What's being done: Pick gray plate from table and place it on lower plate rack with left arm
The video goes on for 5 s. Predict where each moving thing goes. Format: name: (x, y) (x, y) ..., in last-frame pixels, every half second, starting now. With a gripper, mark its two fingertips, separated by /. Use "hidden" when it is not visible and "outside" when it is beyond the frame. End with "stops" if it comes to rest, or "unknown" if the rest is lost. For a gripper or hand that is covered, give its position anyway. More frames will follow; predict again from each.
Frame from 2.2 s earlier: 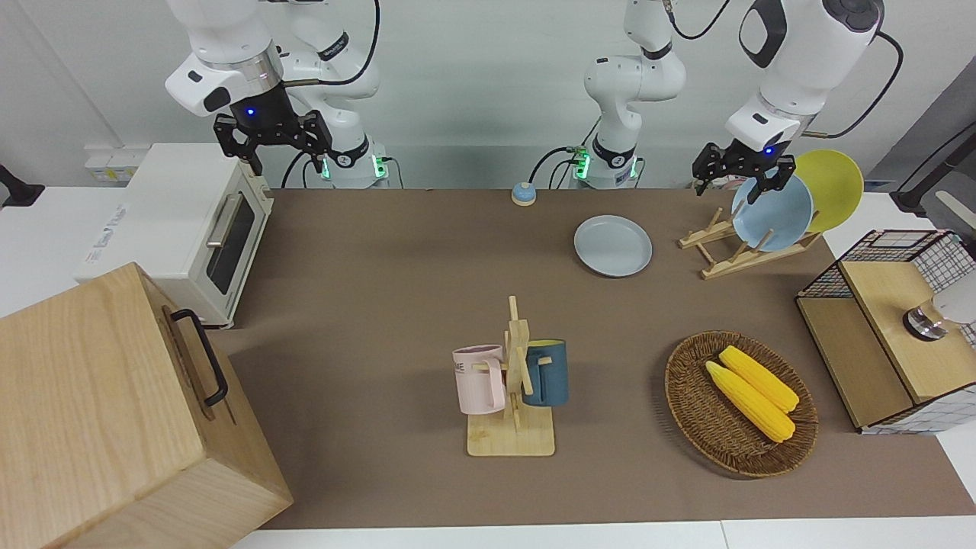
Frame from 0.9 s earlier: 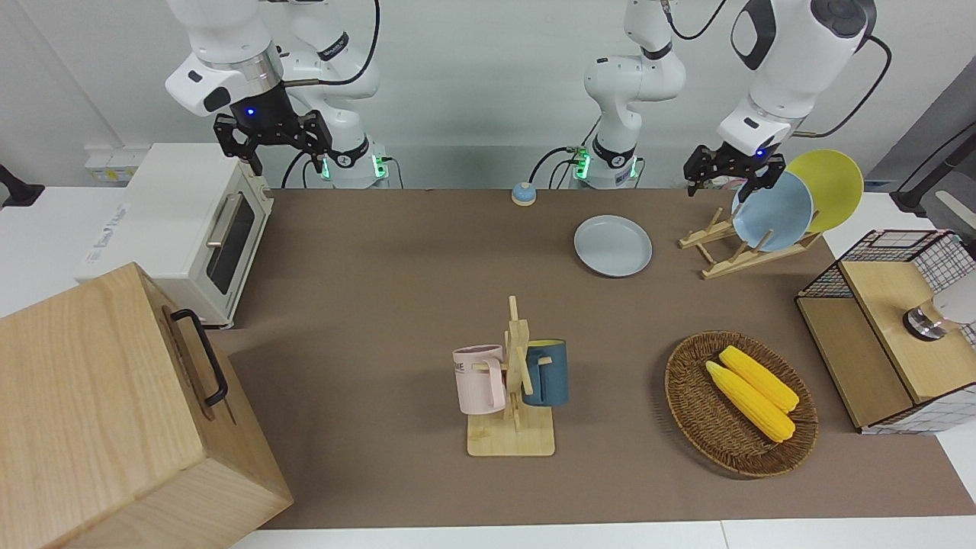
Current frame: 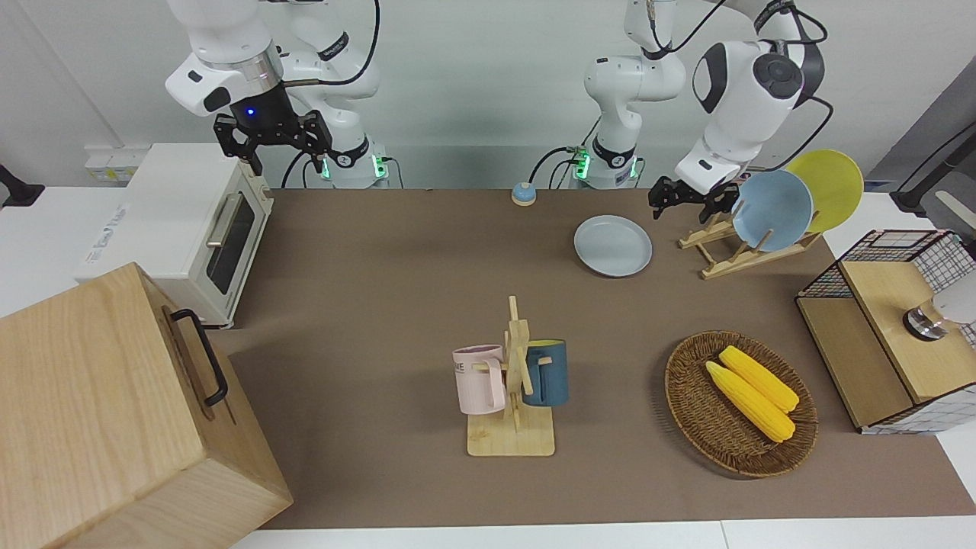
gray plate: (613, 246) (613, 246) (613, 246) (613, 246) (613, 246) (613, 246) (608, 247) (613, 242) (617, 237) (632, 217) (652, 195)
right gripper: (654, 218)/(702, 223) (644, 231)/(687, 236) (634, 239)/(675, 244) (629, 242)/(668, 247) (626, 246)/(664, 250) (625, 252)/(659, 255) (637, 253)/(642, 255) (645, 245)/(650, 246) (653, 237)/(657, 238) (672, 214)/(676, 216) (695, 191)/(700, 192)

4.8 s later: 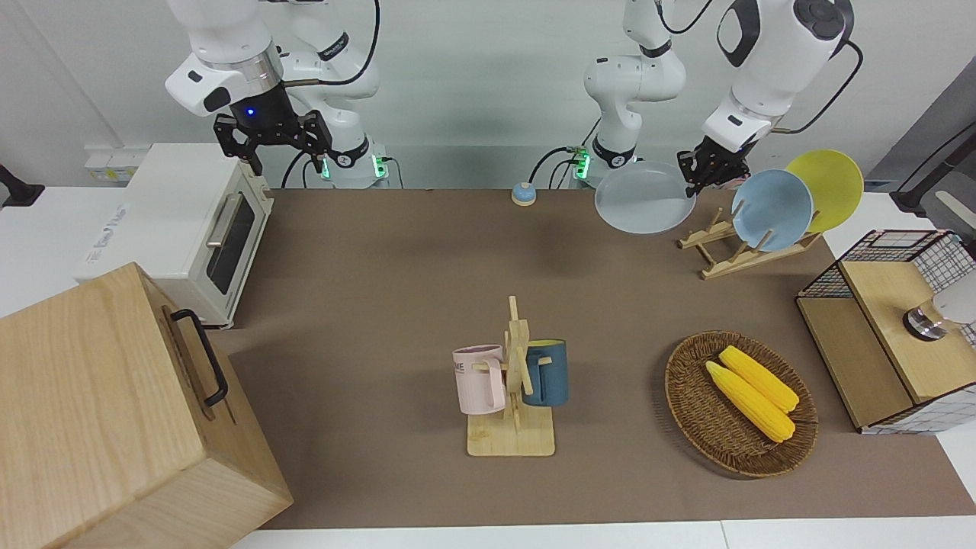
gray plate: (645, 198) (664, 191) (710, 188) (736, 180) (735, 198) (733, 214) (727, 223) stops
right gripper: (688, 195)/(692, 197) (708, 185)/(712, 185) (750, 175)/(754, 175) (767, 172)/(771, 172) (758, 186)/(763, 186) (751, 200)/(756, 200) (740, 210)/(745, 210) (731, 215)/(738, 215) (723, 209)/(742, 209) (714, 203)/(746, 204) (703, 197)/(747, 198)

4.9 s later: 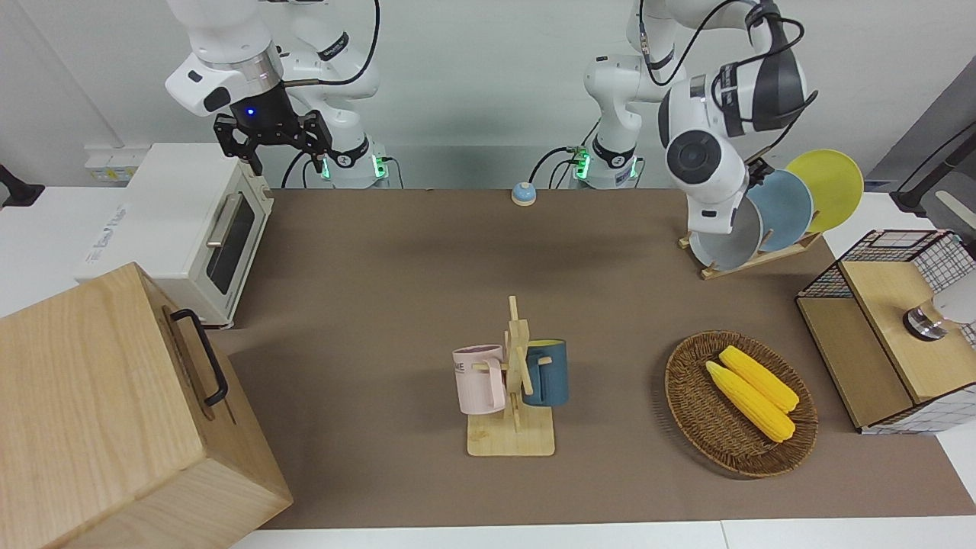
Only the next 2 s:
right gripper: (706, 198)/(749, 200) (687, 188)/(733, 187) (677, 178)/(727, 180) (668, 169)/(722, 174) (663, 163)/(720, 171)

